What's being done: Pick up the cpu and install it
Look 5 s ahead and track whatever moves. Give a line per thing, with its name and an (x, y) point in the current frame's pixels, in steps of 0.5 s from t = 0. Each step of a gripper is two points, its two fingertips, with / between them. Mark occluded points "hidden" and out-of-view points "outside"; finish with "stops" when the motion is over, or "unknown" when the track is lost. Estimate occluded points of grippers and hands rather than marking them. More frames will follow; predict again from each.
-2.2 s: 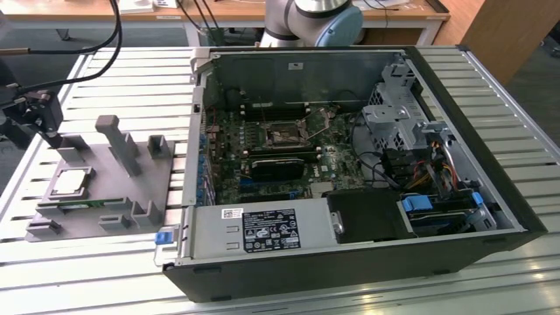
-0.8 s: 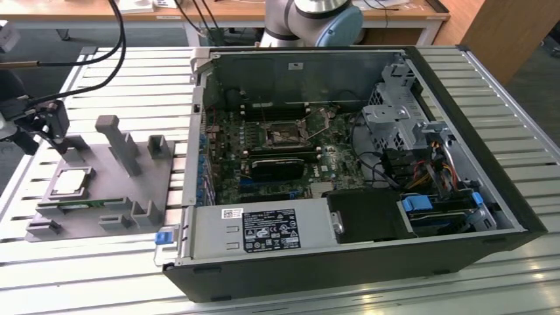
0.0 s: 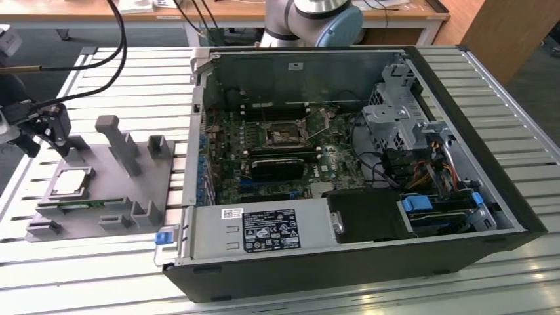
gripper: (68, 161)/(41, 162) (67, 162)/(40, 163) (67, 164)/(40, 165) (68, 166)/(41, 167) (69, 167)/(42, 168) (69, 168)/(42, 169) (72, 170)/(40, 171) (74, 172)/(40, 174) (76, 175)/(42, 177) stops

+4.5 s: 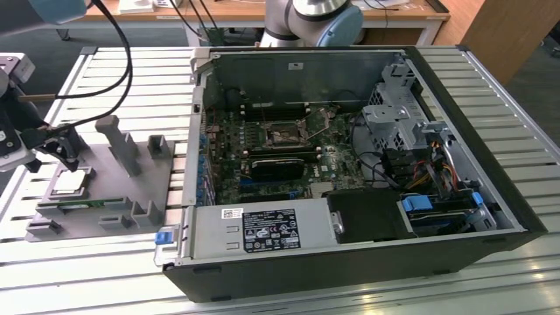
gripper: (77, 176)/(43, 177) (77, 176)/(43, 178) (77, 177)/(43, 178) (78, 177)/(44, 178) (78, 178)/(44, 179) (79, 178)/(45, 179) (79, 178)/(45, 179) (79, 179)/(46, 180) (81, 181)/(48, 181) (82, 184)/(49, 184) (83, 185)/(51, 185)

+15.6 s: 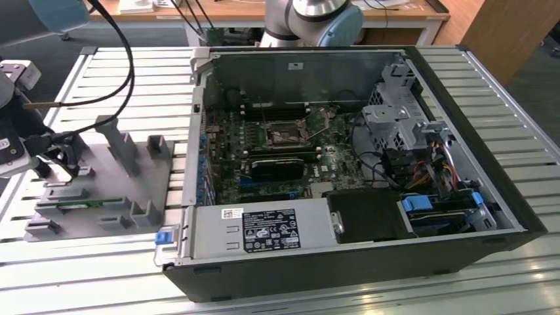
silver square CPU: (59, 173) (58, 173) (56, 171) (55, 169) (53, 168) (52, 167) (51, 166) stops
gripper: (77, 182)/(52, 182) (77, 181)/(51, 182) (75, 179)/(49, 180) (74, 177)/(48, 178) (72, 176)/(46, 176) (71, 175)/(45, 175) stops

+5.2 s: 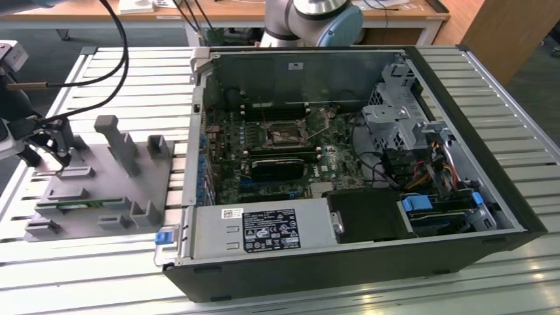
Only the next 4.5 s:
silver square CPU: (49, 163) (48, 162) (47, 160) (46, 159) (45, 158) (44, 156) (43, 155) (41, 153) (39, 151) (38, 150)
gripper: (69, 171)/(42, 172) (68, 170)/(41, 171) (67, 169)/(40, 169) (66, 167)/(39, 168) (65, 166)/(38, 167) (64, 165)/(37, 166) (63, 164)/(36, 164) (62, 162)/(34, 163) (61, 160)/(33, 161) (59, 158)/(31, 158)

